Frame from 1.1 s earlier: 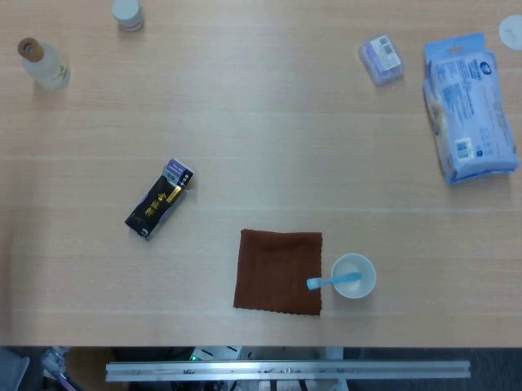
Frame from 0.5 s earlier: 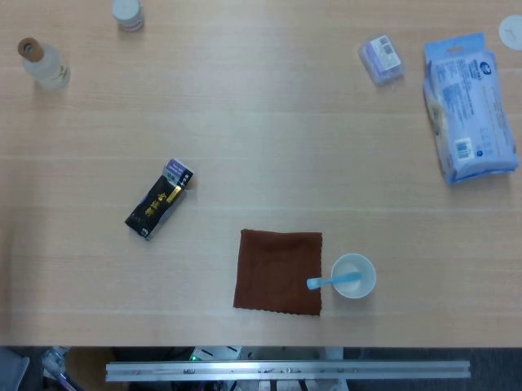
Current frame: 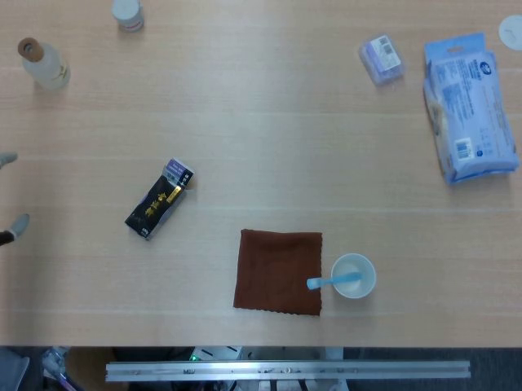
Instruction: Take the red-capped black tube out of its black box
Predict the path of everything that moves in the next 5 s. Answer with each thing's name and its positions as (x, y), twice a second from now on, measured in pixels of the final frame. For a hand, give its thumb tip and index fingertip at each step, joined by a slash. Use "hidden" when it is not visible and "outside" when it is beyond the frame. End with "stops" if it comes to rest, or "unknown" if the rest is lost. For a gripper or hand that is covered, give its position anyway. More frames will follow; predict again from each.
five-fingered robot hand: (26, 216)/(16, 156) (77, 218)/(78, 161) (117, 224)/(127, 170) (141, 226)/(156, 174) (147, 230)/(163, 179) (153, 233)/(169, 182) (160, 235)/(175, 186) (154, 231)/(167, 181) (140, 222)/(152, 172) (133, 216)/(142, 165) (129, 216)/(139, 170)

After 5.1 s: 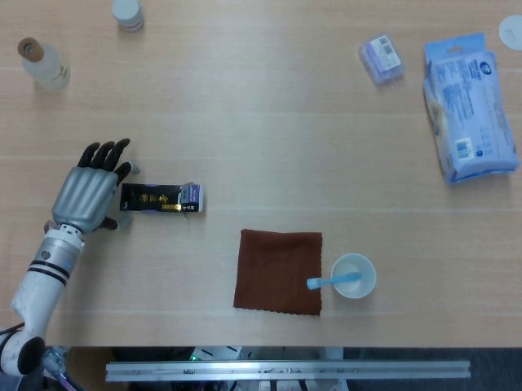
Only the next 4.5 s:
black cardboard box: (162, 198) (162, 198) (162, 198) (160, 199) (148, 193) (125, 179) (107, 164) (101, 168) (101, 187) (99, 192)
red-capped black tube: hidden hidden hidden hidden hidden (135, 173) (141, 169) (147, 165) stops
five-fingered robot hand: (129, 217)/(139, 171) (130, 218)/(140, 173) (128, 209)/(138, 176) (127, 209)/(136, 177) (113, 202)/(124, 169) (91, 188)/(103, 156) (73, 173)/(87, 142) (64, 178)/(77, 143) (53, 187)/(58, 141) (41, 173)/(38, 119)

